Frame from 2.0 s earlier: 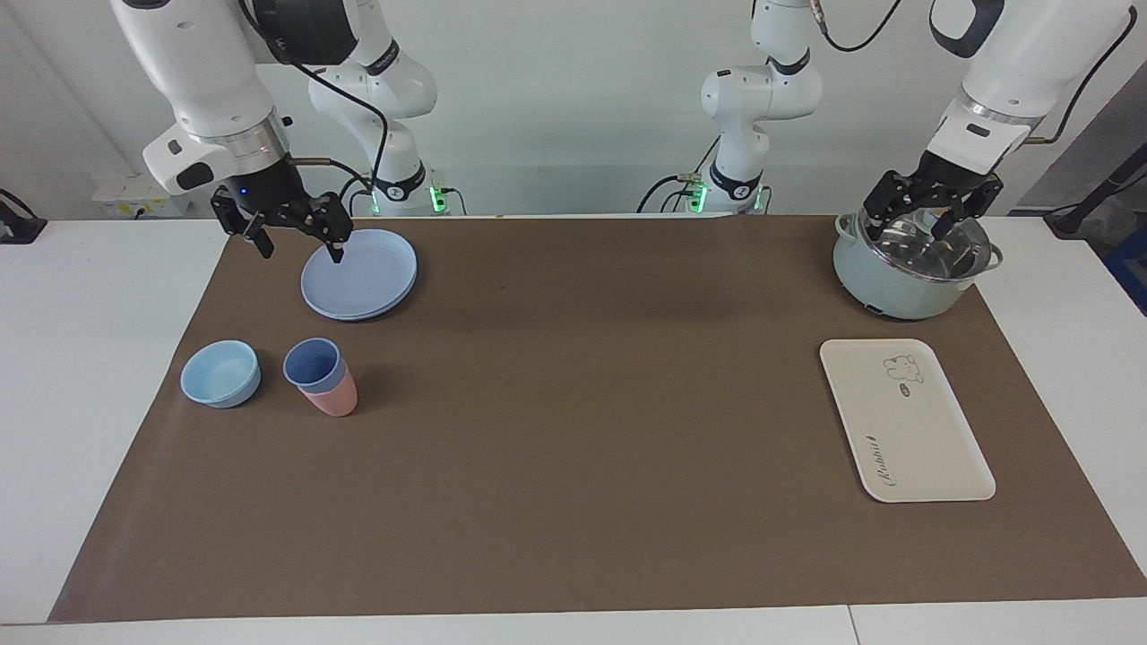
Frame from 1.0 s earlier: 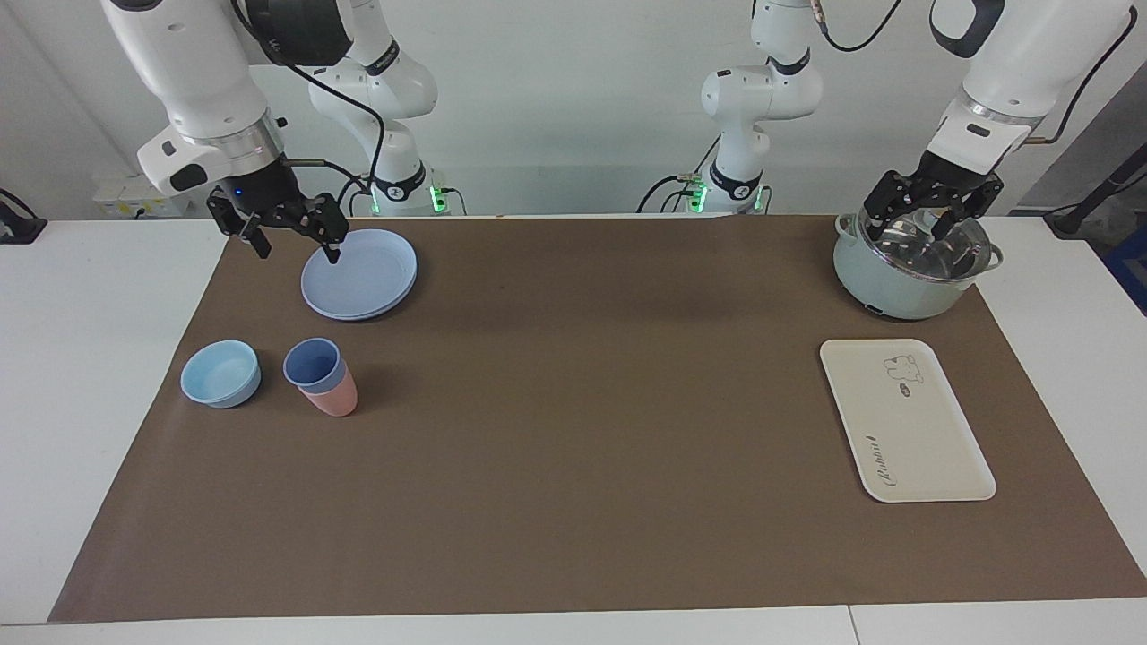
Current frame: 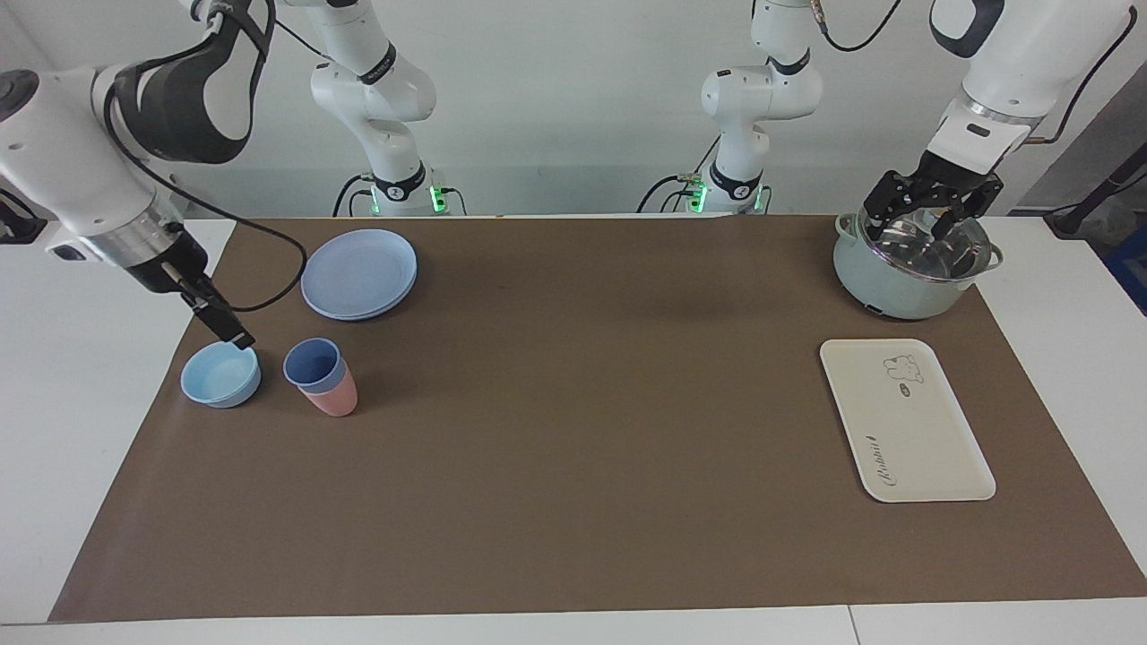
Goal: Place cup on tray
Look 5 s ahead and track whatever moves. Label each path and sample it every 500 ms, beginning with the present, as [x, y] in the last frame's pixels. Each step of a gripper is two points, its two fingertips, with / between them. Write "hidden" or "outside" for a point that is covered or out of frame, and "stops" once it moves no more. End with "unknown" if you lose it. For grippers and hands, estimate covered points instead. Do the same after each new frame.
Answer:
blue cup: [321, 374] [321, 374] [321, 374] [322, 375] [337, 373] [441, 334] [544, 318] [579, 317] stops
pink cup: [328, 385] [328, 385] [328, 385] [329, 385] [343, 384] [448, 348] [544, 336] [575, 337] stops
robot's left gripper: [876, 235]/[936, 234] [876, 235]/[936, 234] [876, 235]/[936, 234] [876, 235]/[936, 234] [876, 235]/[936, 234] [876, 236]/[937, 235] [776, 246]/[831, 235] [658, 292]/[698, 282] [609, 307]/[646, 299] [584, 296]/[619, 291] [601, 303]/[607, 302]
robot's right gripper: [224, 313]/[247, 346] [251, 360]/[256, 402] [291, 370]/[292, 414] [322, 374]/[321, 417] [343, 373]/[341, 411] [444, 334]/[454, 369] [544, 322]/[549, 359] [573, 322]/[576, 358] stops

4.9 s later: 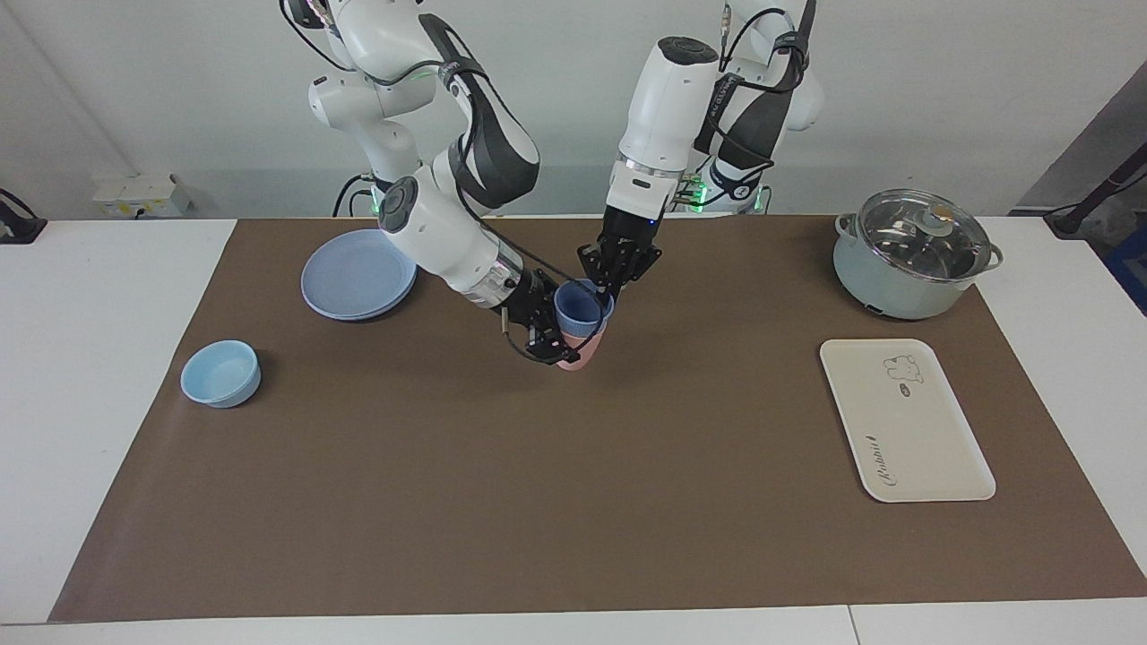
blue cup: [582, 315] [586, 286] [651, 269] [842, 313] [926, 364] [915, 395] stops
pink cup: [577, 337] [567, 341] [523, 351] [416, 366] [364, 381] [359, 392] stops
robot's left gripper: [599, 303]/[609, 301] [603, 291]/[605, 291] [655, 238]/[658, 238] [910, 300]/[912, 299] [960, 359]/[962, 359] [936, 385]/[947, 384] [946, 333]/[1002, 334] [870, 294]/[932, 297] [883, 225]/[948, 229] [873, 234]/[937, 238] [870, 230]/[933, 234]
robot's right gripper: [574, 321]/[576, 358] [570, 325]/[571, 361] [528, 339]/[527, 377] [406, 352]/[401, 391] [374, 375]/[369, 411] [368, 380]/[360, 417] [341, 374]/[332, 417] [289, 336]/[312, 361] [281, 298]/[336, 303] [273, 270]/[340, 274] [257, 268]/[322, 273]

